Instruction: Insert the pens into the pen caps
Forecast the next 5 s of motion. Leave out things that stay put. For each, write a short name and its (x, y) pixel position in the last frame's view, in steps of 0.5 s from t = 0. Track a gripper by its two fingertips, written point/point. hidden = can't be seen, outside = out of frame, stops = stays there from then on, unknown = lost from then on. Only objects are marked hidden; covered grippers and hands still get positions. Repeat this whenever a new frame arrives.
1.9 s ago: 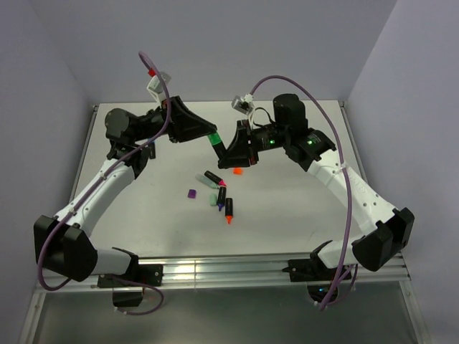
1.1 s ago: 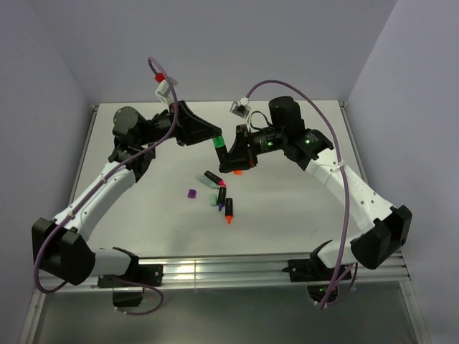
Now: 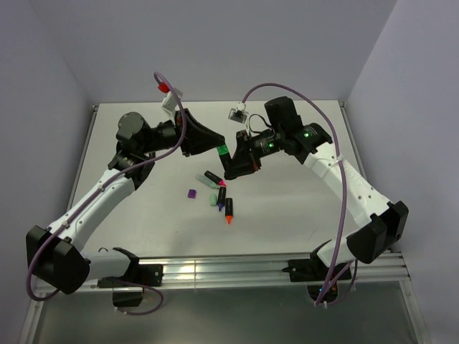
black highlighter with green tip: (227, 161) (229, 168) (230, 171) (234, 174) (234, 170) (229, 160) (224, 148) (222, 142) (220, 144) (217, 152) (216, 158)
bright green pen cap: (222, 148) (223, 155) (224, 160) (228, 164) (227, 160) (223, 149) (218, 137) (217, 130) (214, 132) (211, 139) hidden
robot's left gripper: (225, 141)/(225, 143) (226, 149)/(226, 151) (227, 154)/(227, 157) (230, 159)/(230, 162) (230, 157)/(230, 160) (228, 145)/(228, 151) (222, 144)/(223, 160) (191, 131)/(196, 138) (206, 117)/(206, 118) (209, 121)/(209, 121) (212, 134)/(212, 134)
robot's right gripper: (223, 175)/(224, 173) (227, 180)/(227, 178) (229, 183)/(230, 180) (235, 186)/(235, 183) (235, 184)/(235, 181) (228, 174)/(229, 170) (221, 161)/(221, 158) (221, 153)/(222, 150) (217, 157)/(218, 154) (214, 166)/(215, 163) (214, 171)/(215, 169)

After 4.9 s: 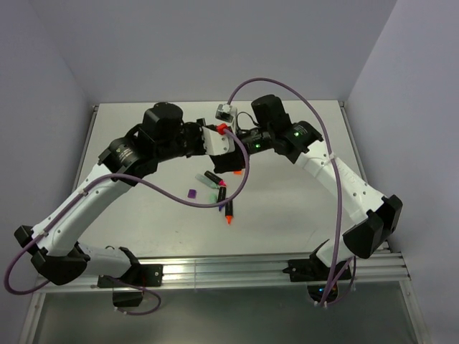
black highlighter with green tip: (216, 158) (217, 161) (217, 160) (218, 158) (218, 158) (220, 159) (221, 160) (224, 164) (226, 162) (227, 161) (228, 156)
robot's left gripper: (212, 133)/(212, 133) (215, 137)/(215, 137) (216, 136)/(216, 136) (218, 135)/(218, 135) (219, 133)/(219, 133) (221, 134)/(221, 134) (223, 137)/(223, 137) (225, 143)/(225, 143) (227, 139)/(227, 139) (228, 140)/(228, 140) (225, 133)/(225, 133)
robot's right gripper: (214, 170)/(215, 167) (216, 174)/(217, 171) (216, 173)/(217, 170) (217, 172)/(218, 169) (217, 170)/(218, 168) (218, 171)/(218, 169) (220, 173)/(220, 171) (224, 177)/(225, 175) (225, 174)/(226, 172) (226, 173)/(228, 171) (226, 168)/(227, 166)

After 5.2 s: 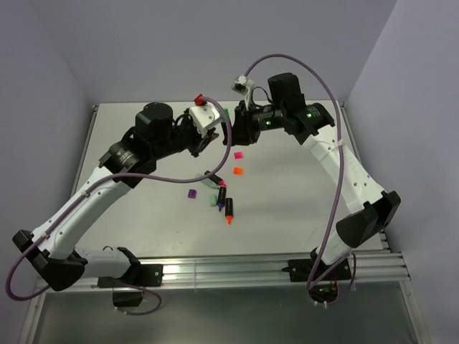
black highlighter with green tip: (227, 129) (221, 124) (210, 125) (201, 132) (195, 136) (194, 136) (179, 133) (148, 128) (132, 133) (134, 143) (138, 148)
bright green pen cap: (225, 115) (221, 108) (210, 108) (200, 115) (195, 120) (194, 121) (179, 116) (149, 112) (134, 119) (135, 131) (139, 137)
robot's left gripper: (214, 129)/(217, 133) (169, 111)/(175, 116) (190, 130)/(189, 139) (196, 130)/(194, 139) (196, 128)/(194, 133) (197, 131)/(197, 132) (184, 128)/(185, 129) (145, 118)/(148, 119) (133, 129)/(136, 129) (135, 139)/(137, 139) (138, 142)/(139, 141)
robot's right gripper: (222, 143)/(224, 141) (216, 130)/(217, 127) (202, 137)/(202, 135) (193, 147)/(193, 145) (189, 151)/(189, 149) (188, 152)/(187, 150) (194, 153)/(197, 140) (225, 135)/(236, 126) (235, 145)/(249, 135) (241, 153)/(254, 143) (241, 153)/(254, 144)

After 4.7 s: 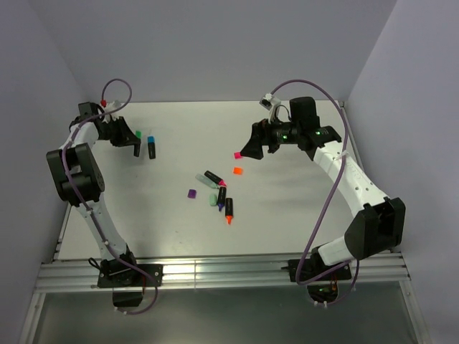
black highlighter with pink tip: (214, 178) (214, 178) (214, 178) (214, 178) (214, 178) (214, 178) (214, 178) (214, 178) (215, 178) (220, 167) (231, 136)
robot's left gripper: (138, 143)/(140, 142) (140, 147)/(142, 146) (144, 147)/(146, 146) (140, 145)/(146, 142) (105, 119)/(114, 118) (179, 156)/(181, 165) (218, 171)/(215, 177) (215, 170)/(211, 176) (216, 173)/(211, 180) (214, 174)/(214, 175) (228, 142)/(229, 144)
robot's right gripper: (241, 153)/(254, 144) (240, 153)/(253, 144) (239, 155)/(252, 146) (240, 154)/(253, 145) (252, 152)/(267, 145) (249, 168)/(261, 160) (267, 160)/(280, 156) (268, 160)/(281, 156) (268, 160)/(282, 156) (267, 161)/(282, 156) (273, 137)/(289, 137)

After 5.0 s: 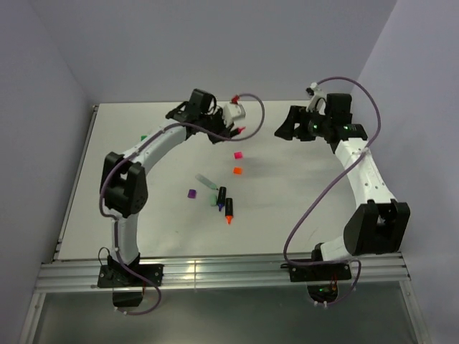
black highlighter with pink tip: (232, 133) (248, 111) (260, 107) (268, 111) (266, 114) (262, 118) (258, 120) (256, 122) (255, 122) (255, 120) (257, 119)
robot's left gripper: (229, 136)/(230, 139) (243, 109)/(246, 110) (257, 111)/(259, 113) (266, 117)/(269, 118) (260, 120)/(268, 124) (240, 132)/(241, 137) (252, 133)/(250, 138) (253, 136)/(252, 139) (253, 136)/(253, 136) (253, 135)/(253, 135) (252, 132)/(252, 132)
robot's right gripper: (274, 134)/(289, 134) (261, 102)/(272, 105) (258, 101)/(268, 105) (264, 109)/(267, 111) (267, 113)/(270, 114) (261, 114)/(262, 114) (250, 119)/(251, 118) (248, 121)/(248, 120) stops

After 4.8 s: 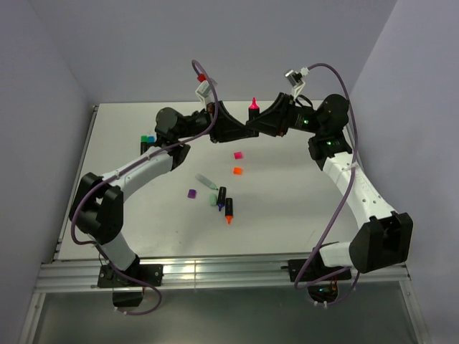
black highlighter with pink tip: (254, 119) (265, 118) (276, 118) (286, 125) (295, 132) (298, 134) (299, 135) (299, 135) (305, 135) (327, 131) (336, 111)
pink pen cap: (238, 155) (238, 155) (238, 155) (238, 155) (238, 155) (238, 155) (239, 156) (262, 161) (301, 181) (324, 197) (328, 201)
robot's left gripper: (253, 133)/(253, 133) (253, 129)/(251, 134) (205, 93)/(220, 106) (213, 123)/(223, 135) (229, 128)/(239, 142) (232, 145)/(237, 161) (232, 145)/(237, 160) (237, 152)/(238, 154) (231, 155)/(232, 158) (246, 128)/(254, 138) (298, 161)/(305, 171)
robot's right gripper: (245, 125)/(246, 123) (246, 123)/(246, 121) (268, 121)/(269, 121) (284, 134)/(287, 134) (289, 137)/(292, 136) (292, 138)/(295, 138) (293, 140)/(296, 139) (293, 140)/(296, 140) (292, 141)/(295, 140) (320, 134)/(323, 133) (325, 115)/(328, 115)

